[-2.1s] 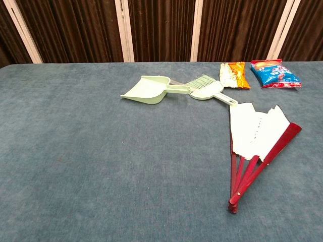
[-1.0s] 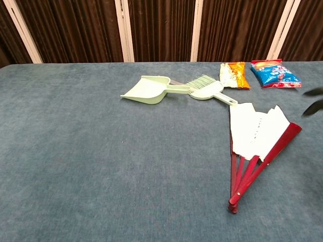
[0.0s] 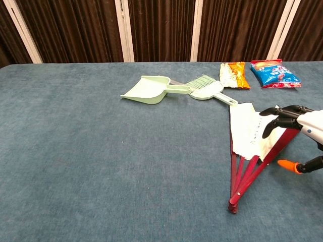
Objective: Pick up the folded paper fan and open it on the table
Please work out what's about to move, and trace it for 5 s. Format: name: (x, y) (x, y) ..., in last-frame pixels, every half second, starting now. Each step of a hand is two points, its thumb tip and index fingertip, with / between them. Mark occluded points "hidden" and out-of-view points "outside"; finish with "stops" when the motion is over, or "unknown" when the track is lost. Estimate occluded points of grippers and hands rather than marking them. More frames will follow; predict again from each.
red and white paper folding fan: (256, 144) (256, 144) (255, 144) (256, 144) (259, 136) (264, 102) (261, 52) (226, 26) (179, 24) (136, 27) (115, 30)
left robot hand: outside outside outside outside outside outside outside outside outside (20, 105)/(32, 63) (70, 114)/(81, 79)
right robot hand: (279, 162)/(263, 137) (279, 164)/(265, 139) (274, 166)/(261, 144) (270, 158)/(269, 150) (273, 145)/(272, 139) (275, 97)/(274, 91) (267, 32)/(266, 21) (236, 0)/(236, 0) outside outside outside

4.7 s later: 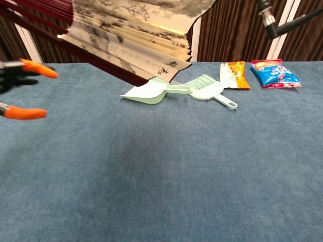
red and white paper folding fan: (119, 28) (113, 32) (120, 33) (132, 33) (151, 23) (154, 24) (138, 26) (132, 29) (138, 31) (144, 33) (153, 28)
left robot hand: (45, 113)/(57, 76) (87, 114)/(98, 82) (97, 91)/(99, 57) (102, 93)/(105, 61) (72, 100)/(86, 62) (55, 77)/(65, 31) (79, 80)/(87, 43) (110, 100)/(114, 68) (122, 91)/(117, 71) (130, 83)/(118, 74) (119, 73)/(107, 66)

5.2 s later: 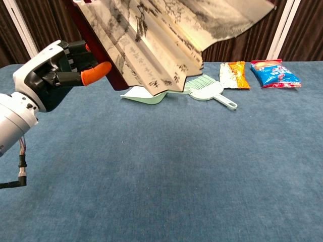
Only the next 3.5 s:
red and white paper folding fan: (159, 24) (157, 23) (151, 21) (159, 28) (166, 36) (187, 55) (211, 92) (210, 110)
left robot hand: (110, 66)/(98, 57) (76, 50)/(68, 39) (47, 39)/(42, 27) (49, 29)/(43, 18) (54, 31)/(49, 20) (60, 45)/(60, 23) (54, 52)/(55, 12) (40, 42)/(30, 0)
right robot hand: outside outside outside (241, 12)/(242, 2) (245, 20)/(246, 10) (255, 40)/(251, 29) (280, 65)/(260, 45) (308, 74)/(276, 40)

